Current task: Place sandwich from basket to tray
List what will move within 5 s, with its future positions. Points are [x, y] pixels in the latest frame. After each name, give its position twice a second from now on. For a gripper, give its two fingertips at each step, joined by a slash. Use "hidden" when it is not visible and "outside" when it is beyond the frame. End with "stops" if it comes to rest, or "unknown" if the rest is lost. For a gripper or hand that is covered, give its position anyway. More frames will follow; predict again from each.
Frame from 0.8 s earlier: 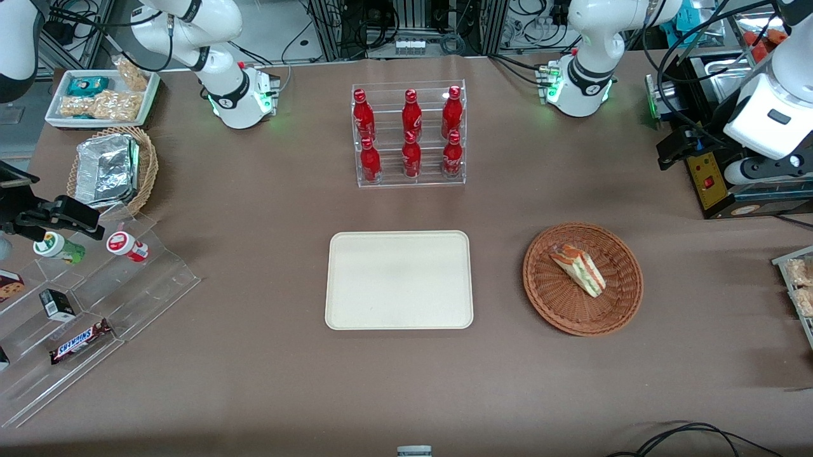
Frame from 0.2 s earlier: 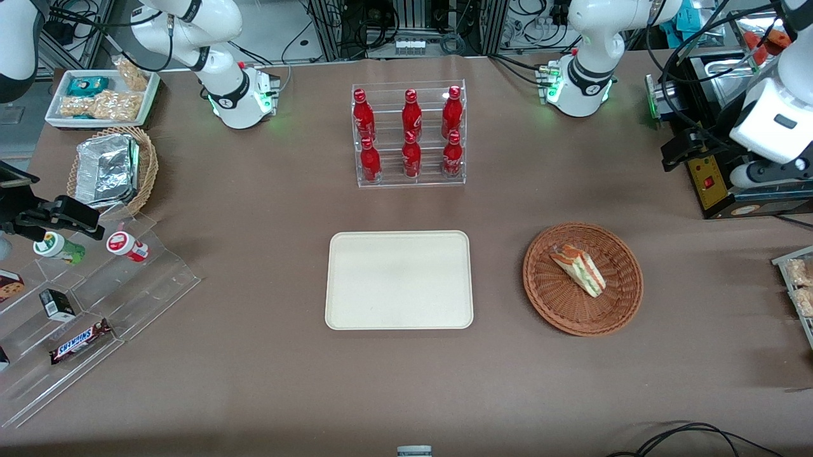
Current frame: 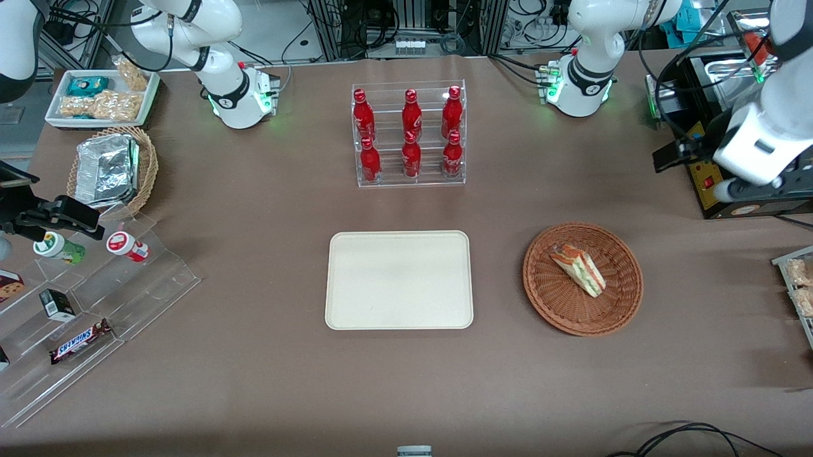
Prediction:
gripper: [658, 169]/[708, 159] [636, 214]/[677, 196] [608, 252]/[636, 227] [594, 273]/[616, 246] [585, 278]/[604, 250] [580, 279]/[599, 252] [572, 278]/[592, 251] [576, 274]/[585, 261] [583, 258]/[587, 254] [531, 230]/[536, 227] [480, 219]/[485, 217]

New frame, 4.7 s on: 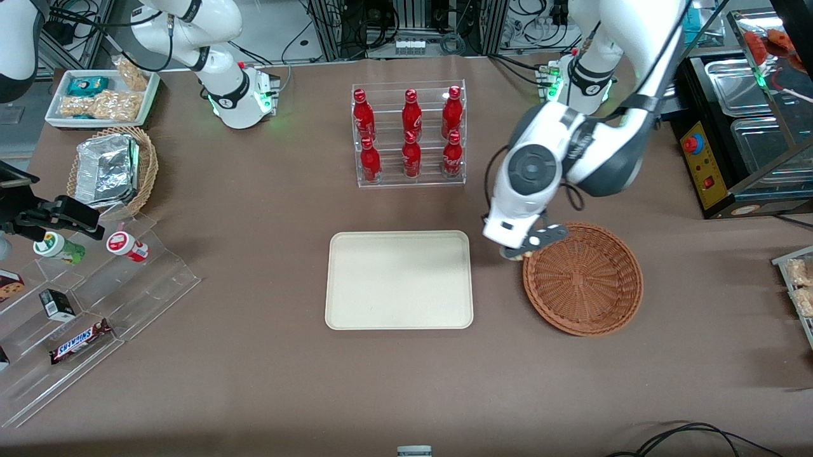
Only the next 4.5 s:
gripper: [510, 222]/[515, 220] [464, 224]/[469, 223] [441, 240]/[449, 239] [412, 247]/[423, 247] [406, 257]/[427, 254] [406, 257]/[439, 249] [492, 222]/[534, 203] [626, 173]/[677, 161] [677, 135]/[733, 126] [682, 147]/[739, 140]

